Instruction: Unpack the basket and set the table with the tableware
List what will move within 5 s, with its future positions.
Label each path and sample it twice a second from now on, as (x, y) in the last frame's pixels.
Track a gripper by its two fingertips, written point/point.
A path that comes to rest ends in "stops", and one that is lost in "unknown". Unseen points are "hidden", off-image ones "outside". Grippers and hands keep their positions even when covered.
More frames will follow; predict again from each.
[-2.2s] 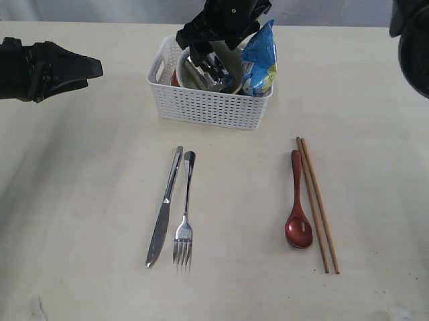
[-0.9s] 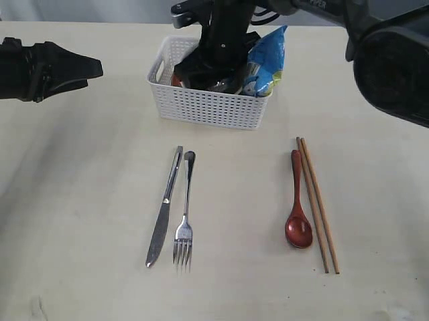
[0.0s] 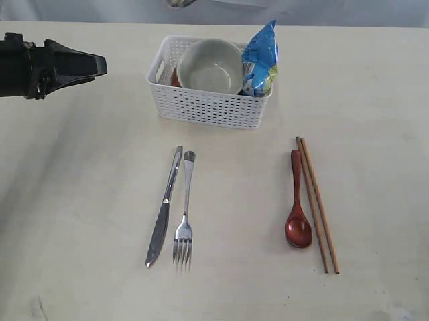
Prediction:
steel cup: (181, 0) (179, 34) (197, 80) (203, 100) (206, 111) (204, 112) (204, 113) (204, 112) (201, 106) (196, 117) (194, 119)
robot's left gripper: (94, 73)/(107, 67) (101, 64)/(111, 62) (110, 60)/(117, 49) (156, 76)/(172, 75) (174, 78)/(201, 87) (180, 101)/(199, 106) (192, 106)/(195, 107) (193, 105)/(195, 106) (184, 89)/(186, 89) (183, 101)/(185, 102) (171, 102)/(173, 102)
robot's right gripper: outside (157, 20)/outside (175, 110)/(209, 67) (184, 124)/(219, 89) (189, 137)/(221, 102) (183, 138)/(215, 100) (184, 140)/(215, 103) (188, 137)/(221, 102) (190, 131)/(228, 93) (207, 109)/(255, 79) (218, 93)/(272, 58)

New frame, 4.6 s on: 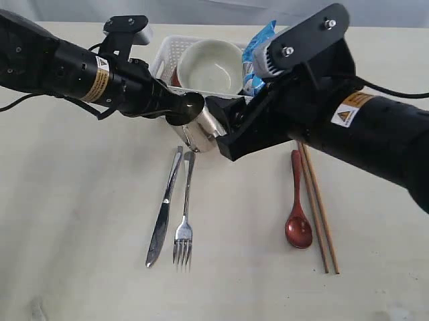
steel cup: (195, 122) (193, 117) (186, 103) (172, 101) (171, 132) (183, 123) (184, 114) (185, 109) (181, 109) stops
robot's left gripper: (178, 105)/(180, 106) (171, 101)/(172, 102) (180, 100)/(182, 100) (125, 105)/(127, 106) (157, 109)/(158, 110) (174, 109)/(176, 110) (171, 91)/(173, 92) (175, 95)/(177, 96) (167, 93)/(169, 94) (168, 93)/(170, 94) (157, 92)/(179, 101)
robot's right gripper: (210, 103)/(260, 72) (219, 96)/(272, 59) stops

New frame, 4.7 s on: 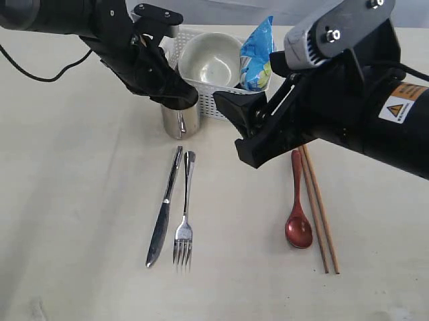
white bowl: (211, 62) (211, 62) (211, 62) (211, 62) (211, 62) (213, 58) (216, 36) (222, 47) (242, 125) (239, 187) (244, 195)
robot's left gripper: (161, 96)/(176, 102) (152, 78)/(175, 88) (125, 33)/(149, 43) (167, 24)/(190, 30) (183, 45)/(205, 51) (192, 56)/(194, 57) (193, 33)/(195, 34) (185, 24)/(187, 24) (219, 112)/(221, 112) (209, 170)/(211, 171) (213, 181)/(215, 182)
robot's right gripper: (219, 97)/(271, 60) (219, 97)/(271, 60) (221, 77)/(277, 40) (218, 105)/(270, 66) (218, 111)/(269, 71) (218, 111)/(269, 71) (218, 111)/(269, 72) (261, 76)/(316, 54) (396, 48)/outside (390, 57)/outside (389, 59)/outside

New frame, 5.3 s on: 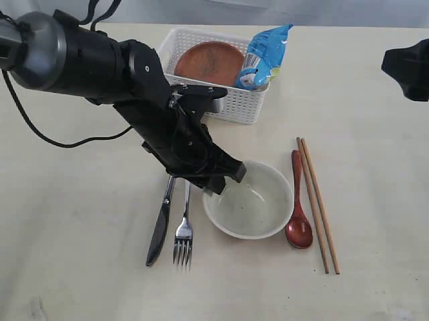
brown plate: (209, 70) (209, 70) (209, 70) (209, 70) (209, 70) (209, 70) (209, 70) (205, 67) (203, 65) (208, 68) (204, 62)
blue snack bag: (262, 60) (262, 60) (262, 60) (262, 60) (262, 60) (262, 60) (262, 60) (258, 56) (255, 52) (259, 54) (252, 55)
robot's left gripper: (208, 184)/(224, 190) (204, 135)/(229, 148) (205, 7)/(247, 17) (128, 15)/(165, 18) (158, 5)/(188, 15) (181, 35)/(198, 51) (183, 33)/(199, 51) (186, 38)/(202, 55) (189, 47)/(201, 59) (197, 47)/(200, 50) (197, 41)/(199, 42)
robot's right gripper: (388, 60)/outside (386, 63)/outside (376, 64)/outside (303, 45)/(353, 42) (272, 41)/(316, 36) (320, 50)/(364, 44) (338, 47)/(382, 44) (338, 47)/(382, 44) (339, 44)/(384, 41) (340, 40)/(386, 37) (341, 40)/(386, 37)

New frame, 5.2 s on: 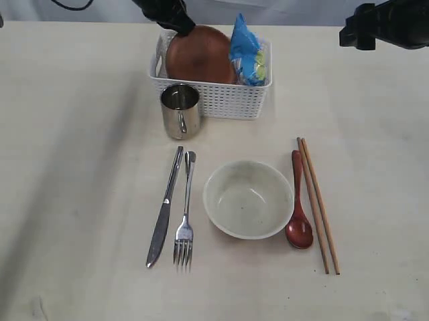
brown plate: (201, 58) (195, 20) (216, 8) (230, 16) (247, 27) (287, 54) (296, 109) (289, 114) (275, 117) (259, 120) (254, 124)
blue snack bag: (247, 55) (254, 62) (254, 62) (254, 62) (254, 62) (254, 62) (254, 62) (252, 60) (249, 56) (245, 50) (245, 49)
white plastic basket: (210, 75) (210, 75) (210, 75) (210, 75) (210, 75) (210, 75) (210, 75) (209, 73) (208, 71) (207, 68) (206, 67)
robot's left gripper: (188, 27)/(190, 28) outside outside outside outside outside outside stops
robot's right gripper: (341, 40)/(386, 37) (321, 37)/(351, 37) outside/(287, 13) outside/(256, 16) (249, 6)/(252, 12) (325, 14)/(326, 23) (313, 101)/(316, 109) (317, 112)/(321, 119) (292, 108)/(296, 115) (276, 110)/(280, 117) (275, 107)/(288, 123)

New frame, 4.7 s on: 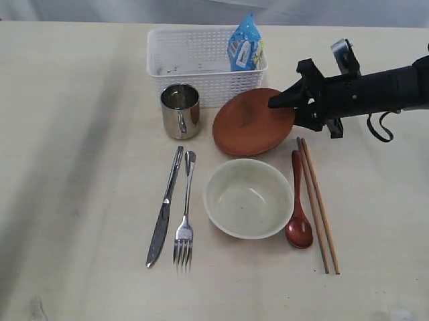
brown plate: (254, 122) (255, 125) (255, 128) stops
blue snack bag: (245, 49) (245, 49) (245, 49) (240, 53) (231, 58) (227, 59) (226, 61) (218, 68) (212, 31) (256, 58) (267, 94)
white plastic basket: (206, 67) (206, 67) (206, 67) (205, 67) (201, 68) stops
robot's right gripper: (269, 103)/(279, 119) (279, 106)/(293, 120) (269, 21)/(291, 41) (226, 41)/(258, 37) (235, 54)/(253, 52) (215, 45)/(243, 34) (207, 69)/(232, 55) (219, 67)/(221, 67) (219, 19)/(220, 19) (264, 28)/(264, 28) (277, 90)/(278, 89)

